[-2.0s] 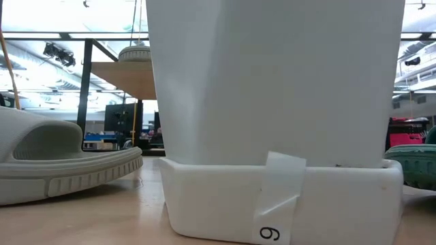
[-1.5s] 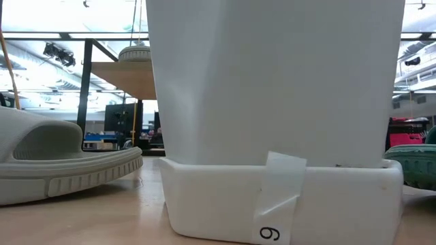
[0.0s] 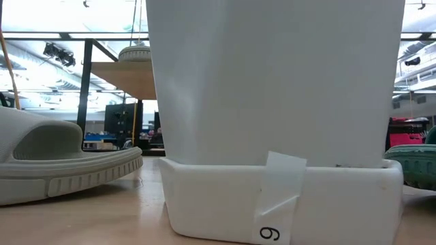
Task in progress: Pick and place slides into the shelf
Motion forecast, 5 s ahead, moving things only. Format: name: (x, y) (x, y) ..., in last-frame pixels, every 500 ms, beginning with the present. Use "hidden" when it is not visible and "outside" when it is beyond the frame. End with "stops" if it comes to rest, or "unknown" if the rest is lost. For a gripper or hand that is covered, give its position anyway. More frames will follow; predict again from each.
light grey slide sandal: (52, 158) (52, 158) (52, 158) (52, 158) (52, 159) (54, 159) (51, 159) (51, 159) (55, 161) (58, 161) (55, 137)

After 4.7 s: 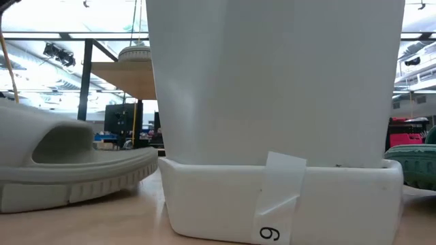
light grey slide sandal: (59, 160) (53, 122) (51, 30) hidden hidden hidden hidden hidden hidden hidden hidden

